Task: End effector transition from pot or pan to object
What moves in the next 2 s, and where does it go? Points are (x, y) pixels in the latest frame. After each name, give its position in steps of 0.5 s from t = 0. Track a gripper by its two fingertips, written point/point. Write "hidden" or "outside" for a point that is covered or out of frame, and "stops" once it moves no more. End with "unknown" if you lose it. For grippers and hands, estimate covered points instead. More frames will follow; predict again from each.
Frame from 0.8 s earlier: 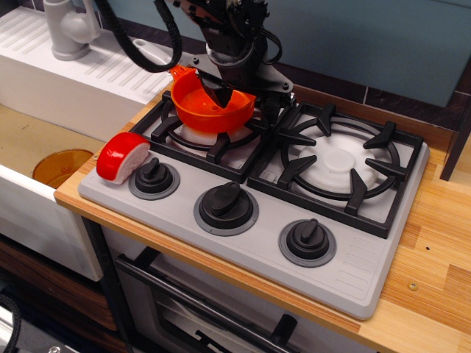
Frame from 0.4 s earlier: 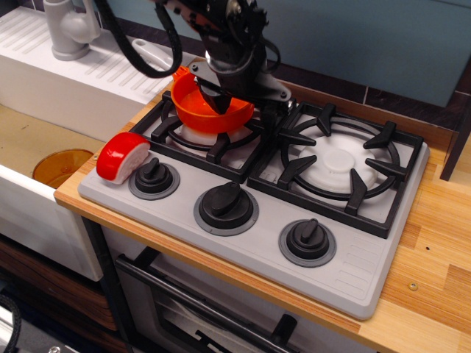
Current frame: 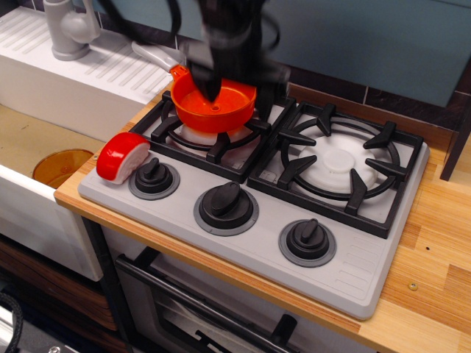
black robot gripper: (211, 101)/(263, 120) (180, 83)/(233, 104) (149, 66)/(202, 89) (117, 78)/(170, 102) (107, 109)/(157, 133)

